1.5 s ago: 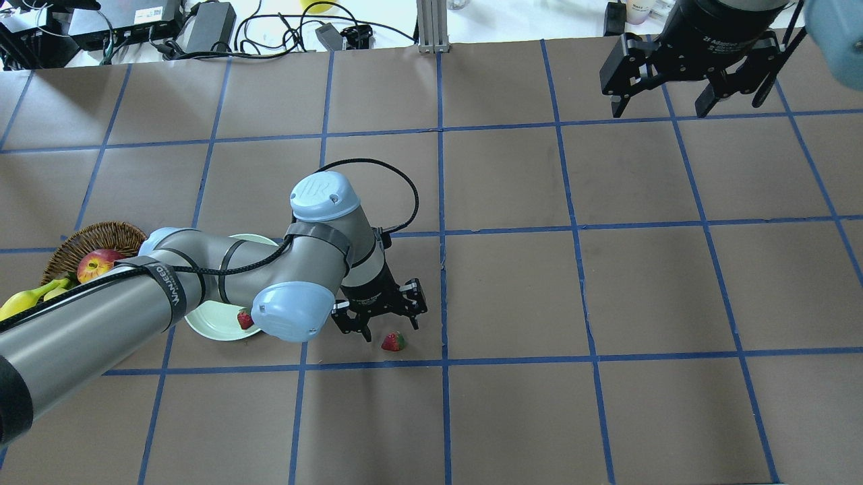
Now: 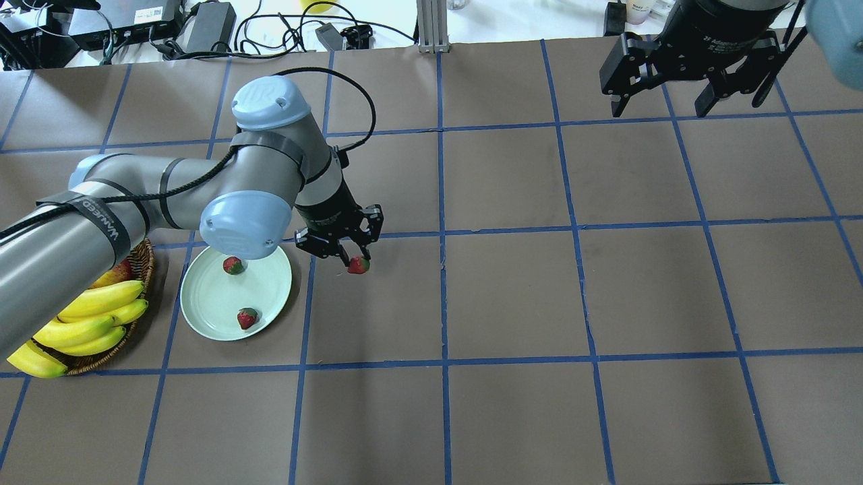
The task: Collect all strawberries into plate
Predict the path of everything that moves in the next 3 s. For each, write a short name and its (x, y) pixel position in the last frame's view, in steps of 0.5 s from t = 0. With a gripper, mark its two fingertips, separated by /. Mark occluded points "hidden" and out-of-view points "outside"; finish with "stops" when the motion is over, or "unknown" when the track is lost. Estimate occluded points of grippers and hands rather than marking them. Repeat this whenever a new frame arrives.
red strawberry: (357, 265) (315, 269) (273, 273) (238, 283) (225, 307) (215, 309) (212, 309)
robot's left gripper: (348, 262)/(365, 257) (263, 249)/(280, 245) (237, 260)/(255, 257) (212, 249)/(260, 240) (183, 201)/(240, 192) (188, 177)/(252, 172) (189, 178)/(262, 178)

